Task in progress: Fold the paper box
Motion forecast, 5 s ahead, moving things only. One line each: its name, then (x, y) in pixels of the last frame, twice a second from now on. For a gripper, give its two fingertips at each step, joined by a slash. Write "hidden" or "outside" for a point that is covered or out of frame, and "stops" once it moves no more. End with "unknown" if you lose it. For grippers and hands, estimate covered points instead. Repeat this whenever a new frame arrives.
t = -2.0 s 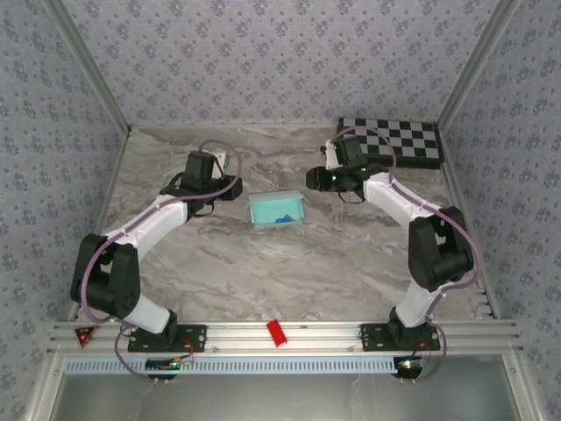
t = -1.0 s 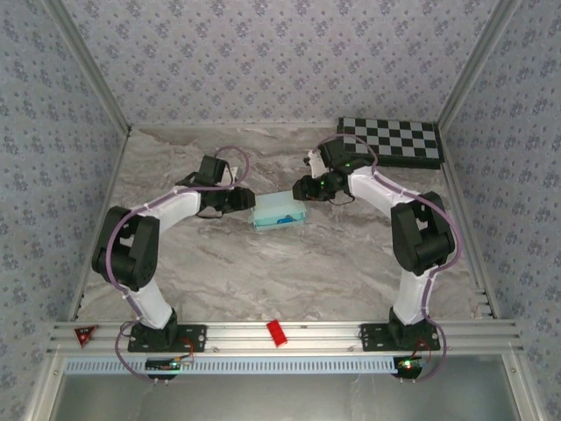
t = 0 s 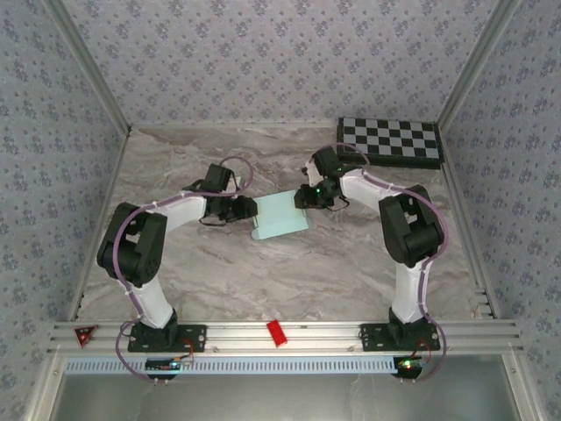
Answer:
robot's left gripper: (246, 215)/(255, 213) (250, 227)/(258, 224) (234, 219)/(251, 217) (240, 206)/(256, 207) (250, 217)/(262, 217) (256, 230)/(268, 228) (254, 232)/(268, 230) (254, 222)/(265, 220) (258, 223)/(266, 221) (261, 222)/(269, 219) (264, 224)/(274, 221)
robot's right gripper: (298, 206)/(305, 206) (294, 200)/(300, 198) (299, 192)/(310, 189) (323, 207)/(334, 207) (327, 227)/(337, 228) (317, 223)/(328, 226) (305, 224)/(318, 228) (294, 219)/(305, 224) (290, 219)/(299, 224) (290, 212)/(299, 217) (285, 204)/(294, 207)

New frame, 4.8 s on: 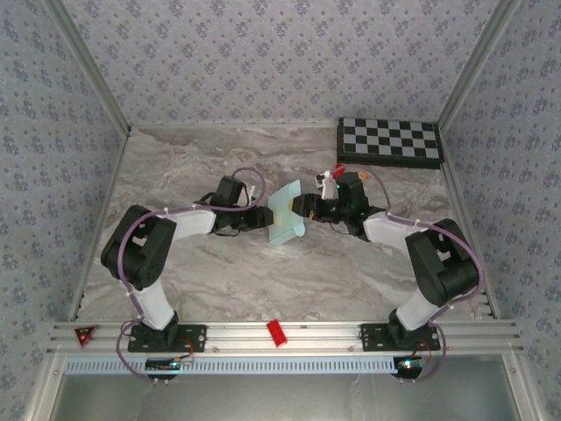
robot's left gripper: (264, 223)/(273, 220) (263, 219)/(273, 217) (254, 209)/(266, 206) (258, 210)/(269, 207) (262, 212)/(273, 209) (260, 209)/(272, 206) (255, 196)/(274, 195) (269, 188)/(292, 193) (273, 196)/(295, 204) (274, 200)/(290, 209) (277, 203)/(290, 214)
robot's right gripper: (290, 206)/(299, 209) (278, 206)/(287, 208) (289, 198)/(301, 199) (286, 207)/(298, 209) (285, 208)/(297, 211) (285, 206)/(297, 210) (295, 197)/(310, 200) (335, 209)/(351, 214) (340, 210)/(356, 215) stops

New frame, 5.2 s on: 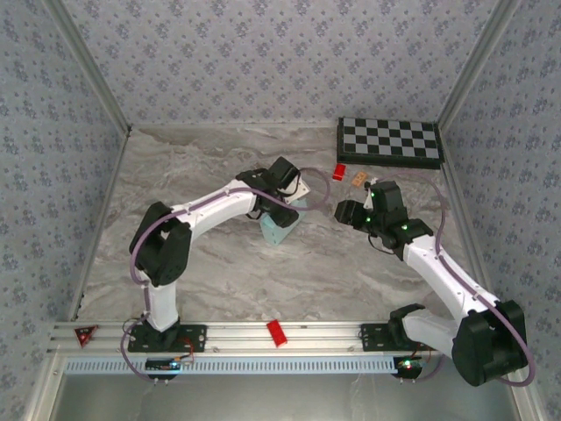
mint green paper box: (284, 218) (290, 222) (292, 225) stops
robot's left gripper: (278, 204)/(289, 217) (289, 211)/(293, 226) (293, 213)/(292, 230) (294, 211)/(292, 232) (295, 205)/(293, 231) (285, 178)/(294, 206) (234, 184)/(257, 190) (246, 209)/(261, 211) (254, 216)/(264, 218) (255, 219)/(264, 221) (259, 219)/(265, 220)
robot's right gripper: (340, 210)/(356, 215) (341, 213)/(357, 218) (342, 216)/(358, 221) (343, 215)/(359, 221) (344, 215)/(359, 221) (341, 211)/(358, 214) (333, 206)/(349, 205) (323, 215)/(334, 214) (321, 218)/(331, 216) (320, 218)/(327, 217) (320, 217)/(325, 216)

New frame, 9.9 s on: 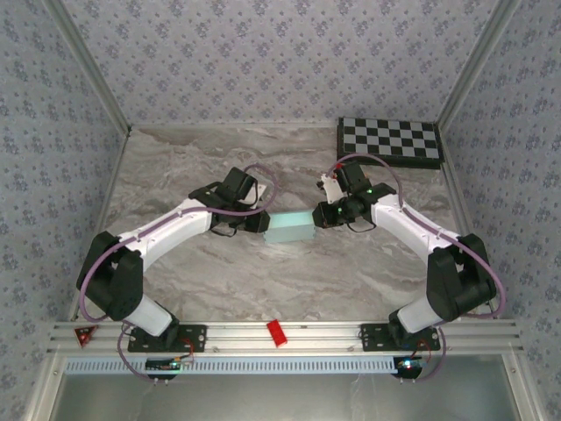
robot's left gripper: (261, 224)/(265, 225) (260, 223)/(267, 225) (259, 218)/(269, 221) (257, 205)/(270, 208) (255, 208)/(268, 208) (256, 214)/(269, 214) (257, 218)/(269, 218) (257, 220)/(269, 220) (256, 224)/(268, 224) (255, 224)/(268, 223) (247, 209)/(270, 213)
robot's right gripper: (315, 221)/(317, 221) (314, 223)/(318, 222) (316, 220)/(322, 219) (316, 209)/(325, 209) (314, 207)/(323, 207) (313, 209)/(322, 210) (314, 213)/(322, 214) (314, 216)/(322, 217) (312, 220)/(321, 220) (312, 217)/(320, 216) (317, 208)/(328, 208)

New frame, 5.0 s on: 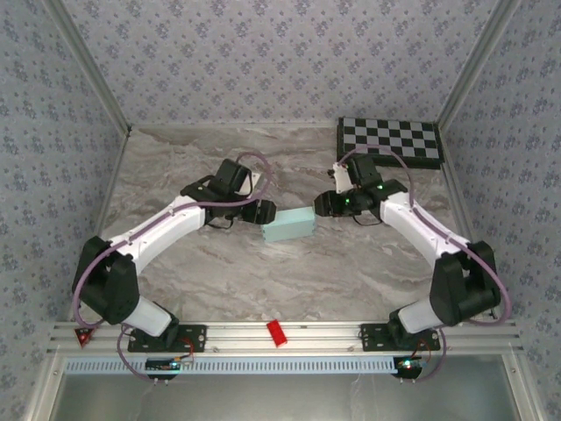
mint green paper box: (288, 225) (288, 225) (287, 222) (286, 220) (282, 213) (275, 204) (270, 197) (269, 202) stops
robot's left gripper: (247, 209)/(271, 213) (267, 199)/(280, 221) (278, 206)/(283, 230) (280, 211)/(283, 229) (276, 206)/(279, 219) (262, 187)/(266, 200) (263, 189)/(266, 203) (264, 192)/(268, 213) (266, 194)/(271, 218) (228, 176)/(248, 194) (169, 190)/(198, 193)
robot's right gripper: (317, 208)/(328, 208) (337, 224)/(349, 224) (341, 227)/(354, 227) (342, 228)/(355, 228) (343, 229)/(356, 229) (343, 229)/(356, 230) (343, 231)/(356, 232) (344, 232)/(357, 233) (345, 233)/(357, 235) (353, 231)/(366, 233) (374, 220)/(389, 223)

